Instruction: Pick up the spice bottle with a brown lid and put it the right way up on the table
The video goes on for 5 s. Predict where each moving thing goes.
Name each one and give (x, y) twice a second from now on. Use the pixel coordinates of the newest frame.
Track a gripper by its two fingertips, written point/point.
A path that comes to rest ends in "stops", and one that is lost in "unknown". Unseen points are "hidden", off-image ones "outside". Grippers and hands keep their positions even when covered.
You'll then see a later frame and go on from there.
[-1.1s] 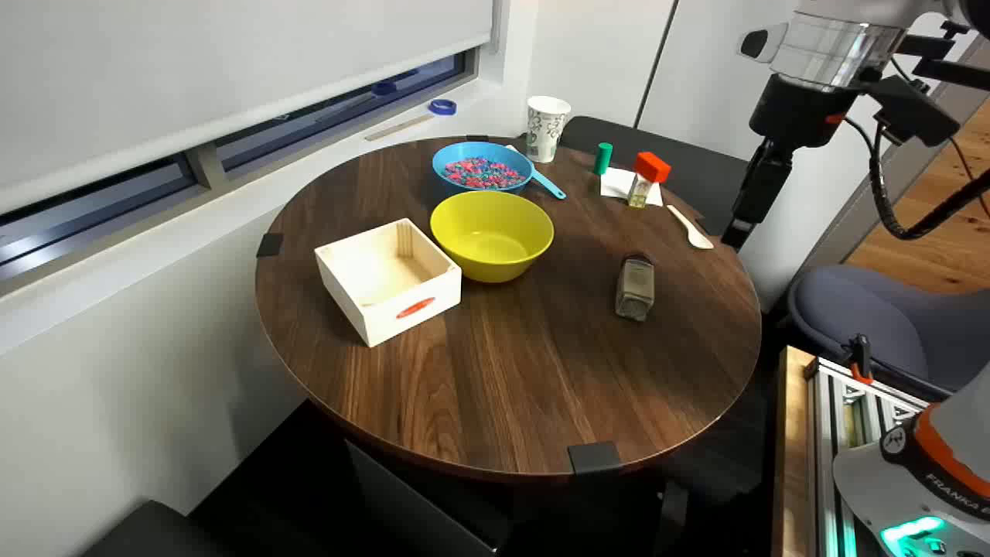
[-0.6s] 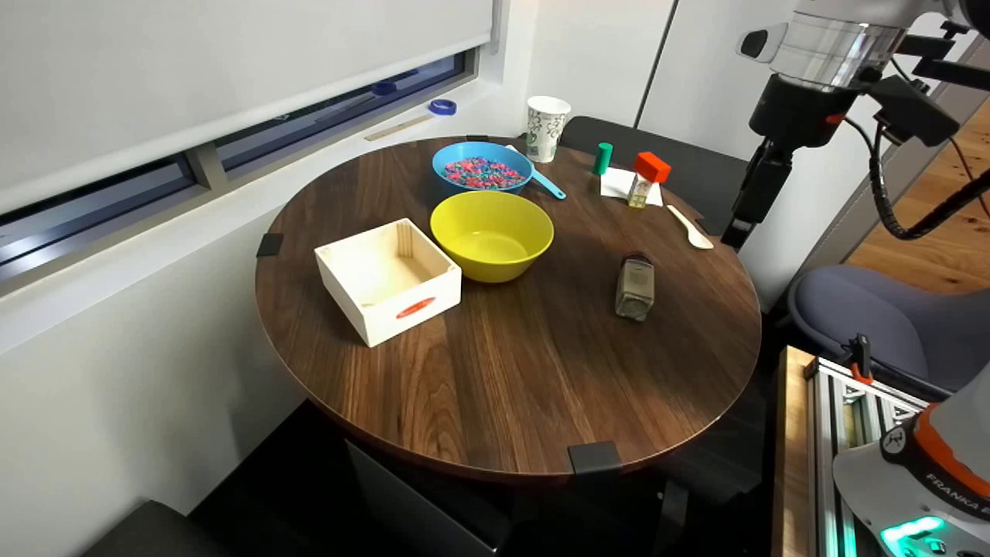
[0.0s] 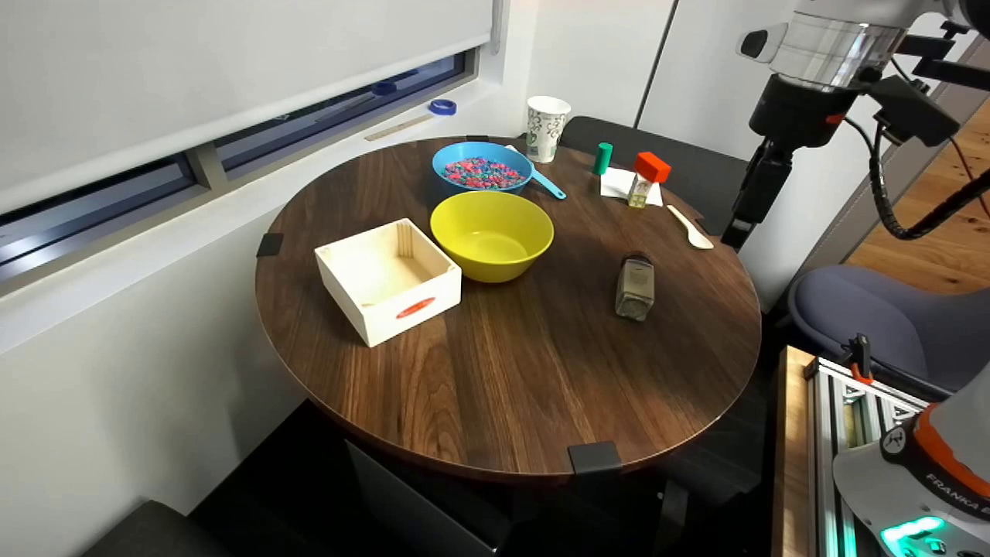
spice bottle with brown lid: (636, 288) (636, 288) (636, 288) (636, 288) (636, 288) (636, 288) (636, 288) (636, 288) (638, 287) (647, 278) (650, 255)
gripper: (739, 212)/(730, 243) (741, 217)/(716, 240) (735, 226)/(689, 237) (716, 241)/(660, 235) (692, 254)/(637, 237) (683, 253)/(629, 233) (665, 260)/(614, 237) (664, 275)/(612, 253) (653, 279)/(621, 267) (660, 270)/(632, 263) (662, 237)/(634, 236)

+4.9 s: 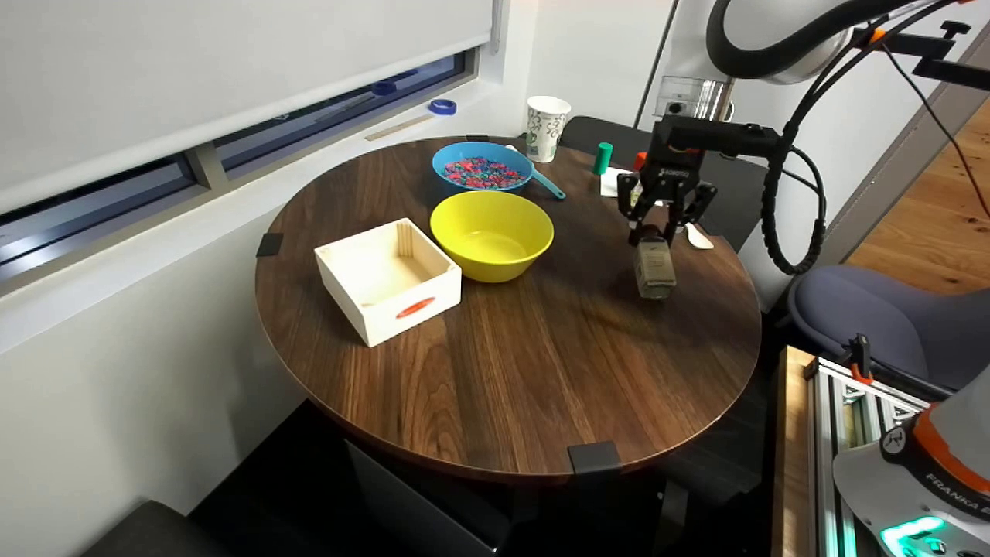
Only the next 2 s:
spice bottle with brown lid: (653, 263) (644, 233) (636, 223) stops
gripper: (664, 247)/(635, 245) (659, 212)/(629, 213) (656, 200)/(626, 201) (655, 197)/(624, 197) (674, 174)/(615, 172)

